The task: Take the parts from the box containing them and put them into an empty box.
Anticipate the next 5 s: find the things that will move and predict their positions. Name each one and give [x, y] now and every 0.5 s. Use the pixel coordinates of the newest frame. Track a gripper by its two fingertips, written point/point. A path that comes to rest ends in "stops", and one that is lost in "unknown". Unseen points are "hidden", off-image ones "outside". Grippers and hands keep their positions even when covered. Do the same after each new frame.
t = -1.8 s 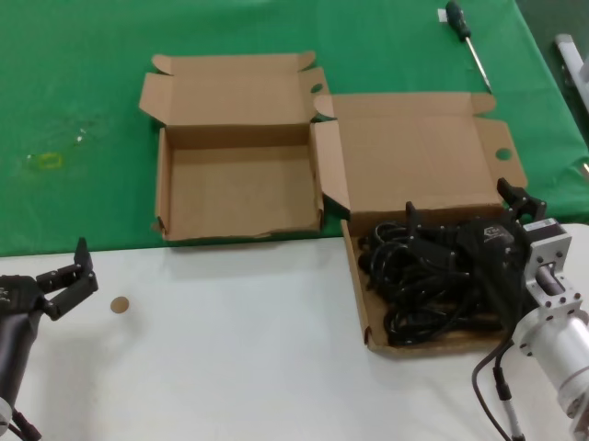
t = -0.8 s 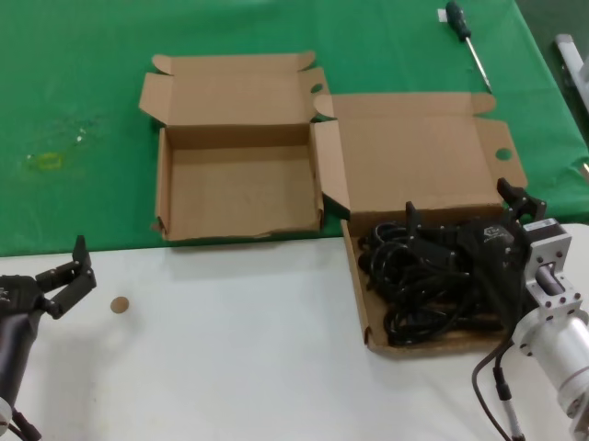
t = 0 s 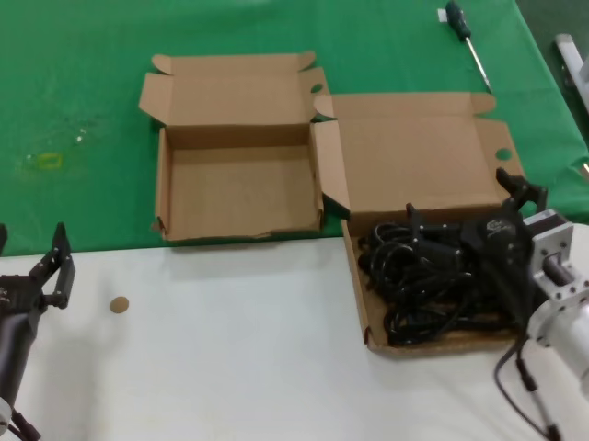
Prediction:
bundled black power cord: [447, 269] [447, 269] [447, 269] [447, 269] [447, 269] [447, 270] [445, 264] [403, 223] [321, 179] [241, 165] [230, 160]
robot's left gripper: [5, 234]/[63, 231] [23, 230]/[47, 228] [31, 228]/[40, 228] stops
robot's right gripper: [415, 210]/[500, 175] [434, 219]/[495, 148] [469, 264]/[477, 168] [491, 302]/[468, 210] [472, 303]/[450, 222] [459, 290]/[445, 242] [457, 285]/[449, 261] [426, 233]/[423, 218] [296, 178]/[295, 162] [225, 167]/[224, 153] [231, 161]/[230, 148]

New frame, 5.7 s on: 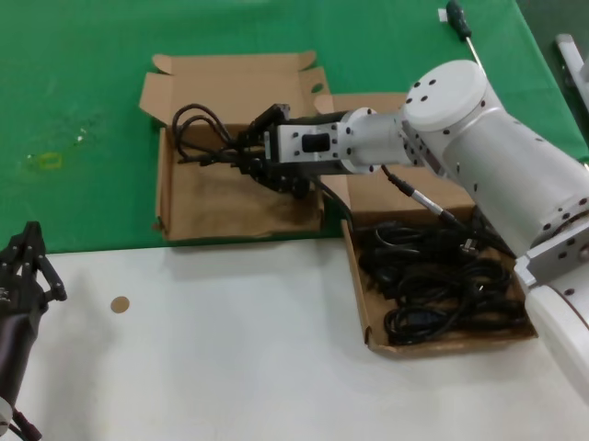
bundled black power cord: [239, 157] [236, 173] stops
robot's left gripper: [32, 228]/[39, 228] [32, 228]/[39, 228] [32, 228]/[39, 228] [31, 228]/[39, 228] [25, 229]/[45, 228] [12, 232]/[57, 229] outside/[76, 235] outside/[82, 239] stops
robot's right gripper: [239, 162]/[238, 147] [240, 170]/[237, 135] [244, 172]/[242, 111] [249, 175]/[247, 93] [245, 183]/[256, 95] [251, 188]/[285, 107] [279, 191]/[335, 123] [326, 195]/[399, 146] [389, 205]/[473, 175] [413, 209]/[500, 186] [413, 209]/[501, 186]

